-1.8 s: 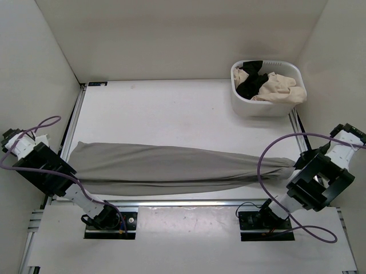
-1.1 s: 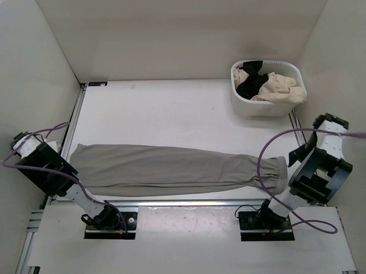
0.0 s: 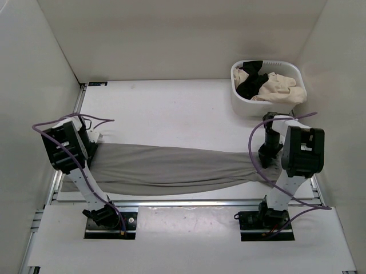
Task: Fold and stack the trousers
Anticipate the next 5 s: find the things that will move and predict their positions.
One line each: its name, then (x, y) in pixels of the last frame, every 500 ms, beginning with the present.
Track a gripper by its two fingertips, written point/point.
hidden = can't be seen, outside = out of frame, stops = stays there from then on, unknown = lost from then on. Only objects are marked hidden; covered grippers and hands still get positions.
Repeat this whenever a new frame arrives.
grey trousers: (167, 170) (175, 144) (175, 143) (175, 143) (175, 144) (178, 145) (179, 146) (170, 147) (167, 147) stops
robot's left gripper: (85, 168)/(89, 169) (90, 138)/(95, 139) (74, 144)/(83, 145) (78, 151)/(87, 152) (79, 153)/(88, 154) (87, 155)/(96, 157) (103, 152)/(111, 154) (106, 151)/(114, 154) stops
robot's right gripper: (265, 167)/(266, 167) (268, 143)/(269, 144) (274, 136)/(283, 143) (264, 148)/(274, 161) (268, 156)/(271, 159) (280, 155)/(281, 156) (245, 119)/(246, 120) (192, 145)/(194, 145) (190, 141)/(191, 141) (199, 131)/(200, 132) (162, 149)/(177, 146)

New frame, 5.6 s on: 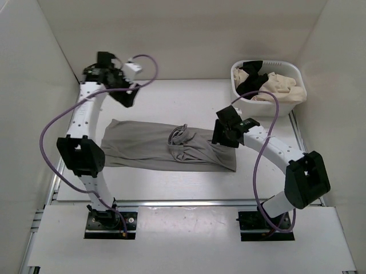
grey trousers: (167, 147) (167, 147) (167, 147) (167, 148) (166, 148) (167, 148) (167, 147) (167, 146) (167, 145) (205, 146) (215, 146)
robot's left gripper: (121, 96)/(133, 105) (176, 133)/(182, 140) (181, 146)/(181, 146) (164, 164)/(164, 165) (157, 156)/(163, 160) (167, 146)/(175, 151) (171, 143)/(171, 143) (169, 140)/(169, 140) (160, 136)/(167, 141) (137, 136)/(148, 139) (161, 145)/(170, 147)
robot's right gripper: (214, 142)/(227, 145) (230, 151)/(242, 156) (232, 153)/(242, 159) (232, 153)/(242, 159) (230, 153)/(242, 161) (230, 154)/(233, 157) (234, 154)/(234, 154) (228, 148)/(239, 155) (231, 152)/(231, 152) (269, 140)/(269, 140) (247, 117)/(247, 117)

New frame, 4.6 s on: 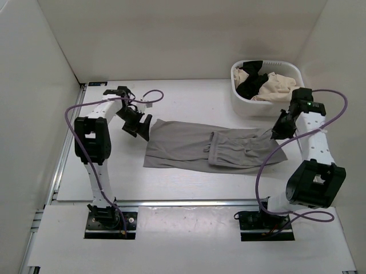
grey trousers: (212, 147) (212, 145) (202, 145) stops
robot's left gripper: (138, 137)/(149, 140) (164, 145)/(172, 147) (170, 148)/(173, 148) (162, 146)/(167, 145) (145, 120)/(153, 125) (191, 128)/(195, 140) (192, 135)/(192, 136) (183, 135)/(186, 142) (193, 130)/(198, 139) (196, 139)/(196, 139) (178, 149)/(178, 149)
robot's right gripper: (272, 138)/(272, 138) (235, 118)/(235, 118) (186, 125)/(186, 125) (166, 124)/(176, 127) (207, 118)/(220, 123) (224, 132)/(234, 140) (224, 134)/(233, 141) (227, 136)/(230, 139) stops

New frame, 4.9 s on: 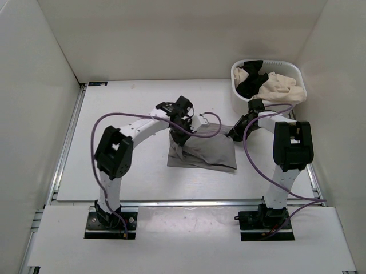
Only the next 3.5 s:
grey trousers: (202, 146) (201, 146) (201, 146) (200, 145) (198, 143) (194, 139) stops
robot's left gripper: (183, 145)/(183, 145) (169, 161)/(171, 166) (165, 122)/(168, 125) (172, 132)/(174, 134) (168, 131)/(168, 131) (161, 126)/(166, 128) (126, 101)/(140, 106) (73, 136)/(91, 133)
robot's right gripper: (227, 137)/(230, 140) (227, 136)/(231, 140) (230, 135)/(241, 142) (230, 164)/(241, 170) (232, 162)/(232, 162) (227, 156)/(237, 160) (257, 129)/(275, 138) (284, 122)/(304, 134)

